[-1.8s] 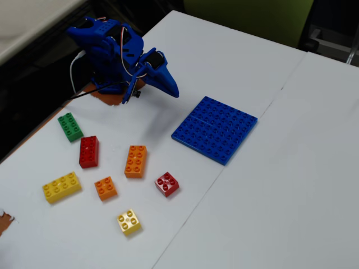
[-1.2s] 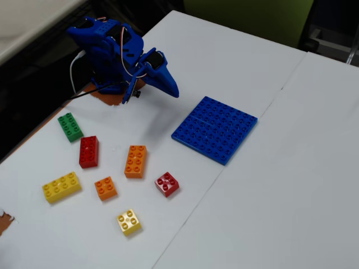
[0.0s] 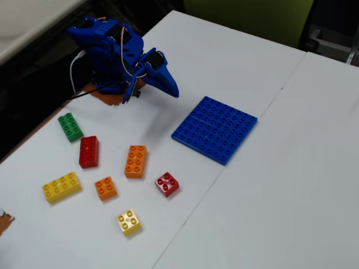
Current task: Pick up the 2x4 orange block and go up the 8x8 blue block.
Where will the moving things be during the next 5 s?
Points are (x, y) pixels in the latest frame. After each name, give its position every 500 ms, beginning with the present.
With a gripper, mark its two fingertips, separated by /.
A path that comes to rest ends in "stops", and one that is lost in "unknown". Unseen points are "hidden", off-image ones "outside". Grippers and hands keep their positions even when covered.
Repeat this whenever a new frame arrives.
gripper: (178, 103)/(178, 103) (178, 103)/(178, 103) (178, 103)/(178, 103) (178, 103)/(178, 103) (178, 103)/(178, 103) (170, 106)/(169, 106) (150, 89)/(150, 89) (125, 105)/(124, 106) (111, 141)/(107, 147) (117, 157)/(112, 167) (124, 160)/(116, 180)

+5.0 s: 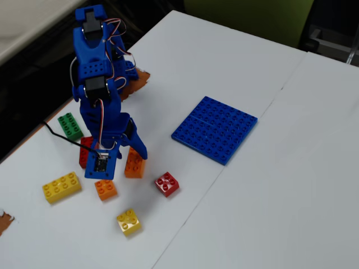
orange 2x4 block: (136, 161) (136, 161) (136, 161) (135, 161) (131, 149) (133, 130) (156, 104) (182, 97) (199, 102) (205, 102) (208, 101)
gripper: (124, 160)/(116, 180) (127, 161)/(120, 182) (128, 166)/(122, 187) (128, 166)/(124, 181) (128, 163)/(125, 175) (126, 139)/(123, 149) (147, 112)/(149, 119) (174, 105)/(181, 110) (192, 110)/(201, 115) (202, 110)/(211, 115) (203, 109)/(213, 114)

